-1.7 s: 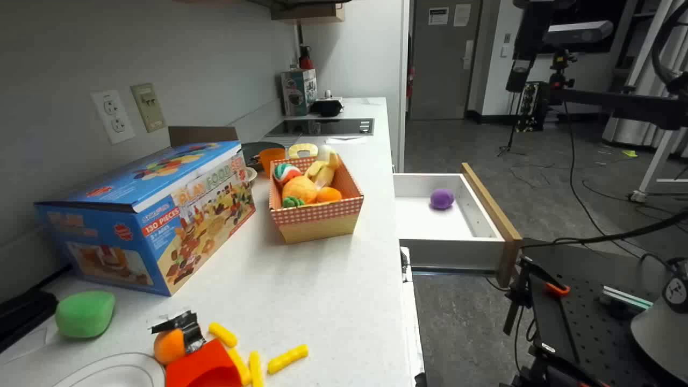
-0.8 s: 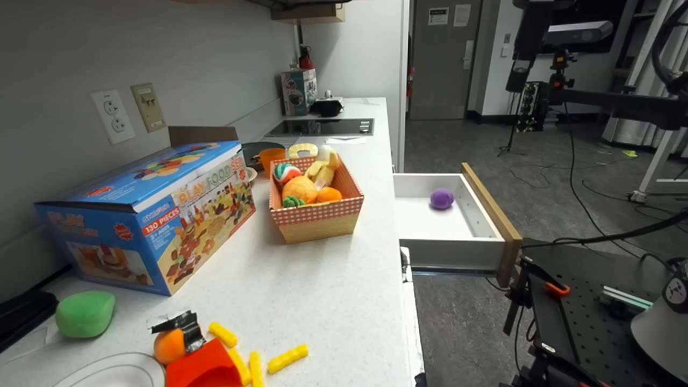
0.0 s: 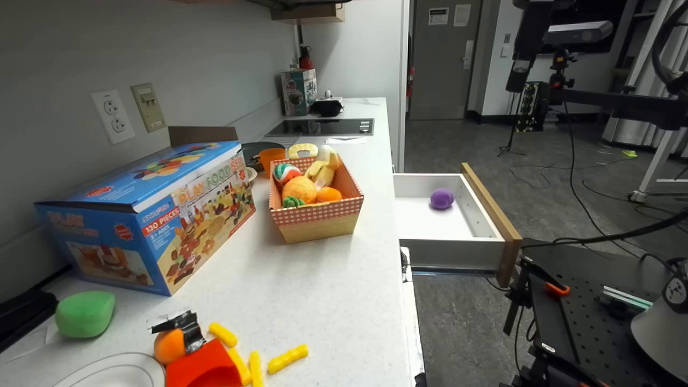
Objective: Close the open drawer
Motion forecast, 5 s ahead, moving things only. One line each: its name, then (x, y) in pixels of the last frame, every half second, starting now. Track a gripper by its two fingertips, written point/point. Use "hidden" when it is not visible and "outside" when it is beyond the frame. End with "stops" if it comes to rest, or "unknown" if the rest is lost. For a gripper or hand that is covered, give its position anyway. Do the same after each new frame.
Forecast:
gripper: (516, 91)/(514, 92) (514, 92)/(511, 94) (509, 99)/(499, 109) (514, 115)/(502, 127) (513, 117)/(501, 129) (514, 141)/(507, 151) (502, 151)/(494, 161) (502, 154)/(495, 164) (512, 169)/(509, 178) (508, 183)/(509, 195) (499, 188)/(501, 202)

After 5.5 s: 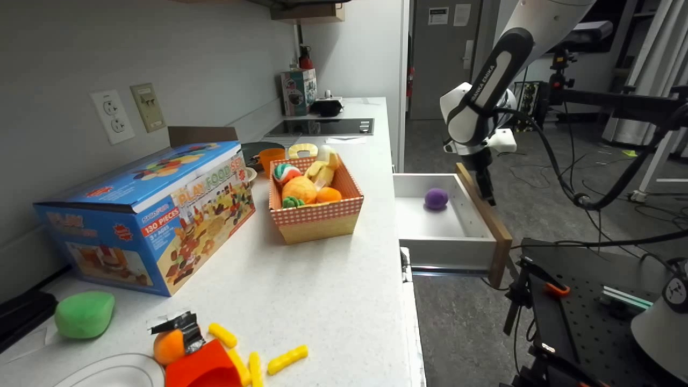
white drawer with wooden front: (445, 220) (421, 220) (397, 220) (378, 220) (361, 220) (353, 220) stops
purple plush fruit: (435, 199) (417, 199) (398, 199) hidden hidden hidden hidden hidden hidden hidden hidden
gripper: (490, 190)/(492, 204) (466, 194)/(468, 207) (445, 206)/(449, 217) (425, 208)/(431, 219) (405, 199)/(412, 213) (396, 199)/(401, 213) (398, 191)/(404, 206) (400, 184)/(409, 201) (392, 182)/(403, 204) (391, 175)/(402, 201) (393, 173)/(404, 200)

